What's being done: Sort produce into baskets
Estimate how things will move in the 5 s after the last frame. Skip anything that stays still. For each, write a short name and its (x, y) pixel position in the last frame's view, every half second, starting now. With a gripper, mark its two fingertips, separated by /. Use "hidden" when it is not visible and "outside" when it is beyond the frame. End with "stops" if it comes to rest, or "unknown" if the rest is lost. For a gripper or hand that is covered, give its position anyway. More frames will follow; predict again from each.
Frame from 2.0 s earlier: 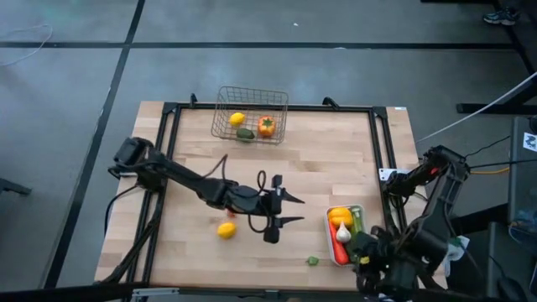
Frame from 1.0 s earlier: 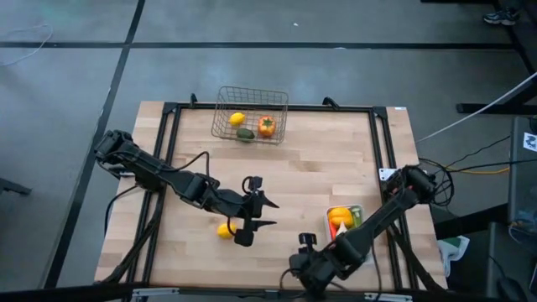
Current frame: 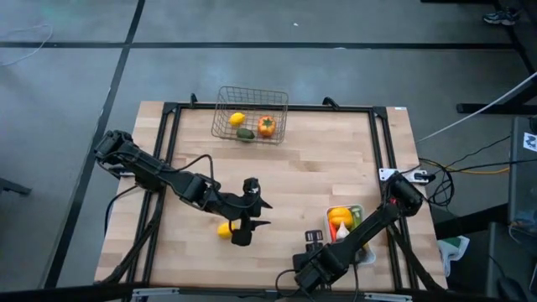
robot's right gripper: (312, 265)/(311, 255) (313, 264)/(312, 255) (313, 265)/(312, 256) (314, 263)/(313, 254) (314, 262)/(313, 257) (314, 258)/(313, 253) (324, 242)/(324, 237) (349, 221)/(349, 216) (355, 235)/(355, 230) stops

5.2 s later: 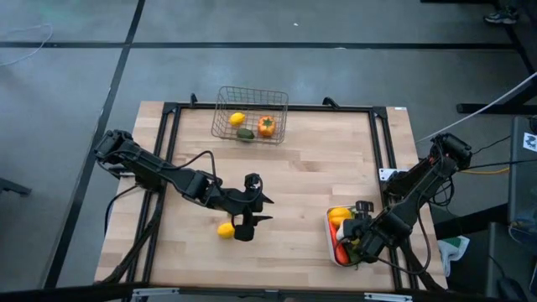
red strawberry: (232, 213) hidden hidden hidden (232, 213) (232, 213) hidden hidden hidden (265, 160) hidden
robot's left gripper: (273, 204)/(272, 217) (256, 201)/(256, 214) (234, 195)/(235, 206) (233, 199)/(235, 210) (234, 202)/(236, 212) (232, 207)/(234, 217) (233, 208)/(234, 218) (233, 210)/(234, 216) (250, 195)/(250, 203) (268, 136)/(271, 143) (258, 117)/(262, 123)

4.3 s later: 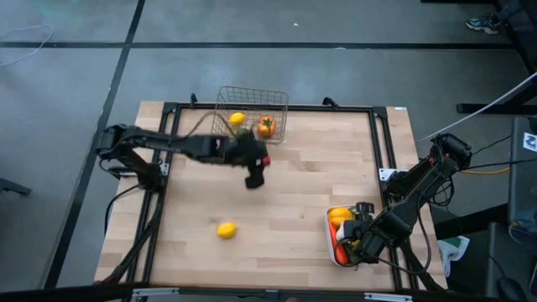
red strawberry: (265, 160) hidden hidden hidden hidden hidden hidden (256, 137) stops
yellow lemon: (237, 119) hidden hidden hidden hidden hidden (234, 138) stops
orange-red tomato: (266, 126) (266, 124) (265, 122) (265, 120) (266, 128) (266, 136) (267, 142) stops
robot's left gripper: (267, 162)/(269, 170) (261, 119)/(265, 125) (254, 116)/(258, 122) (250, 113)/(256, 121) (253, 118)/(259, 126) (259, 129)/(264, 137) (258, 126)/(264, 135) (239, 182)/(242, 193) (230, 214)/(232, 225) (228, 227)/(229, 239) (226, 226)/(228, 238)
robot's right gripper: (356, 242)/(355, 230) (363, 233)/(363, 220) (348, 227)/(349, 214) (343, 223)/(344, 211) (343, 223)/(345, 211) (343, 224)/(345, 211) (343, 224)/(345, 211) (341, 226)/(343, 213) stops

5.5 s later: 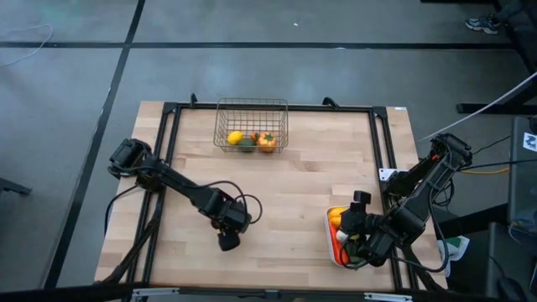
robot's right gripper: (340, 228)/(341, 215) (339, 229)/(340, 216) (338, 231)/(339, 218) (335, 231)/(335, 218) (349, 194)/(348, 180) (357, 184)/(354, 174) (344, 193)/(342, 182) (339, 184)/(340, 173) stops

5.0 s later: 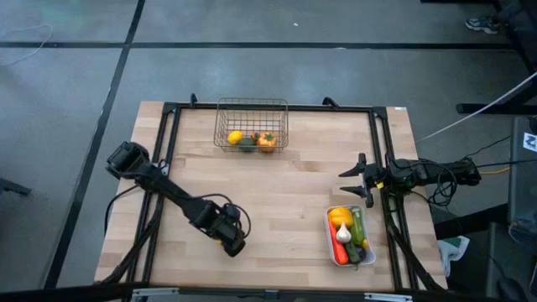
yellow lemon: (223, 237) (226, 237) (229, 237) (241, 224) (257, 196) (257, 148) (252, 115) (249, 122) (247, 125) (243, 126) (243, 123)
robot's left gripper: (222, 232)/(230, 240) (226, 235)/(233, 249) (226, 232)/(232, 248) (233, 229)/(236, 240) (257, 198)/(259, 210) (262, 133)/(267, 143) (248, 117)/(255, 125) (247, 124)/(254, 131) (247, 123)/(254, 133) (253, 113)/(259, 125) (249, 124)/(250, 129)

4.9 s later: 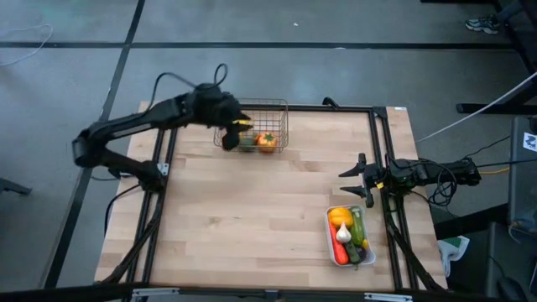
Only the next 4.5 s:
robot's left gripper: (251, 117)/(253, 126) (231, 139)/(231, 139) (214, 150)/(214, 150) (211, 154)/(211, 154) stops

